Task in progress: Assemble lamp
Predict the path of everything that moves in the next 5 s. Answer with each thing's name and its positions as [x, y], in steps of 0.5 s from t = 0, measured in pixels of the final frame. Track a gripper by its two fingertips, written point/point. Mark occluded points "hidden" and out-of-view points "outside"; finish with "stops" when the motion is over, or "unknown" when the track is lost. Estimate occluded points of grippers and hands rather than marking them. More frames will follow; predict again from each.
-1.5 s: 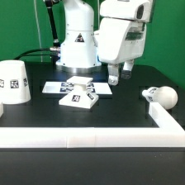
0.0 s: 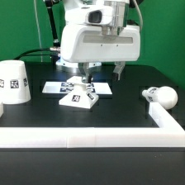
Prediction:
white lamp base: [79, 94] [79, 94] [79, 94] [79, 94] [79, 94] [79, 94] [80, 94] [79, 94] [81, 95] [95, 100] [108, 106]
gripper: [88, 83]/[112, 81] [72, 76]/[101, 76] [71, 75]/[100, 76] [65, 73]/[92, 75] [65, 76]/[91, 78] [65, 83]/[91, 85] [67, 85]/[93, 86] [69, 85]/[89, 86] [72, 86]/[93, 87] [87, 94]/[110, 94] [105, 101]/[129, 100]

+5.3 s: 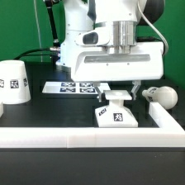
white lamp base: [116, 110] [128, 115] [143, 119] [143, 120] stops
gripper: [105, 101]/[128, 100] [114, 106]/[139, 105] [131, 111]/[156, 109] [132, 113]/[158, 110] [129, 113]/[161, 110] [126, 97]/[158, 94] [141, 84]/[169, 81] [146, 86]/[173, 83] [148, 85]/[166, 81] [148, 85]/[168, 81] [166, 85]/[183, 80]

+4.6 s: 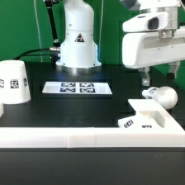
white lamp bulb: [162, 97] [162, 97] [162, 97] [162, 97] [162, 97] [162, 97] [162, 97] [161, 97] [158, 95] [145, 82] [138, 75]
gripper: [152, 84]/[171, 80] [166, 85]/[183, 80] [164, 86]/[183, 80] [160, 85]/[178, 79] [155, 85]/[173, 79] [153, 93]/[171, 87] [152, 101]/[170, 94] [152, 101]/[168, 96] [151, 102]/[166, 96] [133, 81]/[150, 76] [129, 81]/[148, 75]

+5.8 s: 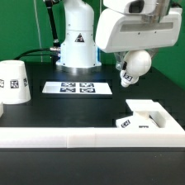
white lamp bulb: [136, 67] [133, 65] [132, 61] [134, 57] [143, 60] [149, 65] [147, 72] [147, 80] [146, 81] [145, 81] [144, 82]
gripper: [124, 69]/[143, 66] [121, 61]/[141, 60] [119, 60]/[138, 60] [125, 52]/[146, 53] [129, 54]/[150, 57] [137, 63]/[157, 65] [134, 70]/[154, 71] [134, 76]/[154, 77] [134, 77]/[153, 80] [132, 76]/[155, 80] [132, 66]/[156, 71]

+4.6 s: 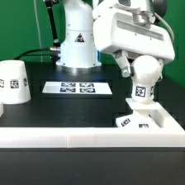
white lamp base: [141, 119] [141, 119] [141, 119] [141, 119] [141, 119] [142, 119] [143, 118] [144, 117] [144, 118] stops
white lamp bulb: [144, 82] [144, 82] [144, 81] [145, 81] [146, 81] [147, 81] [149, 80] [149, 80] [148, 80] [148, 80] [146, 81]
gripper: [131, 76]/[155, 80] [132, 63]/[157, 68] [134, 63]/[158, 68] [137, 70]/[161, 69] [138, 75]/[161, 72] [137, 76]/[156, 73] [136, 76]/[159, 74] [134, 74]/[164, 74] [134, 74]/[163, 75] [140, 72]/[162, 76] [143, 73]/[160, 77]

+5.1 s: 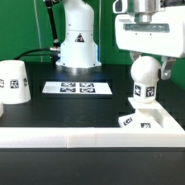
white lamp bulb: [145, 82] [148, 82] [151, 82] [153, 83] [156, 83] [149, 83] [147, 83] [147, 84] [147, 84] [149, 83] [148, 83]
gripper: [141, 73]/[162, 77] [139, 72]/[173, 75] [137, 73]/[173, 74] [139, 76]/[169, 74] [141, 78]/[164, 74] [159, 80]/[161, 75] [156, 82]/[151, 76] [152, 83]/[148, 76] [150, 82]/[150, 77] [143, 80]/[160, 78] [137, 79]/[162, 79]

